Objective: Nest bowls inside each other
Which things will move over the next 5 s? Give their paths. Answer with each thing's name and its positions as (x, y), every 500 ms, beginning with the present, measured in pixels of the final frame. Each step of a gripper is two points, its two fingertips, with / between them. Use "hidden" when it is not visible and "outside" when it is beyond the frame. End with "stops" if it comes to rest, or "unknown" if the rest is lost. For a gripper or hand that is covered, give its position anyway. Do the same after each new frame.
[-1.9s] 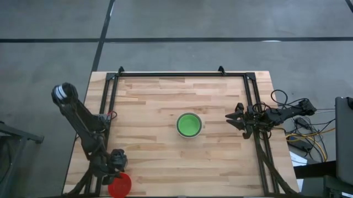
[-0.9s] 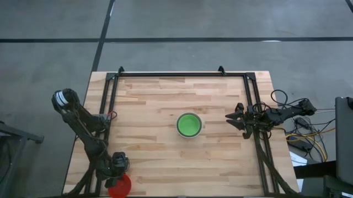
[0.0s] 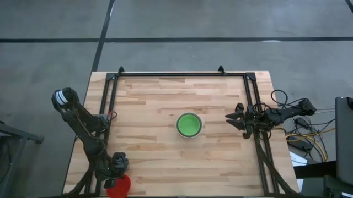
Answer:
red bowl: (118, 186) (121, 180) (130, 172) (142, 162) (156, 149) (169, 136) (172, 130) (181, 126) (185, 120) stops
robot's left gripper: (124, 184)/(124, 184) (127, 175)/(127, 175) (133, 165)/(133, 165) (147, 151)/(147, 151) (163, 137)/(163, 137) (172, 125)/(172, 125) (175, 119)/(175, 119) (186, 113)/(186, 113) (185, 109)/(185, 109) (185, 110)/(185, 110) (185, 114)/(185, 114)

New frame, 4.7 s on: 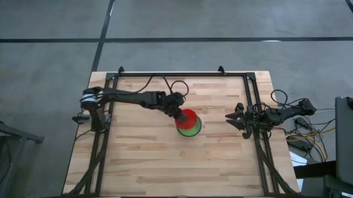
robot's left gripper: (185, 111)/(185, 111) (187, 114)/(187, 114) (187, 114)/(187, 114) (185, 116)/(185, 116) stops

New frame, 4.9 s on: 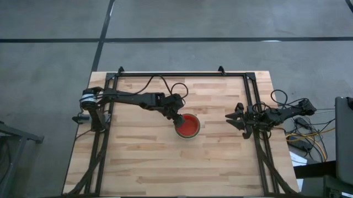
robot's left gripper: (183, 115)/(186, 118) (183, 113)/(186, 116) (187, 106)/(188, 111) (183, 102)/(184, 107) (166, 102)/(165, 108) (151, 103)/(150, 109) (142, 106)/(141, 112) (138, 108)/(137, 114) (141, 111)/(139, 117) stops

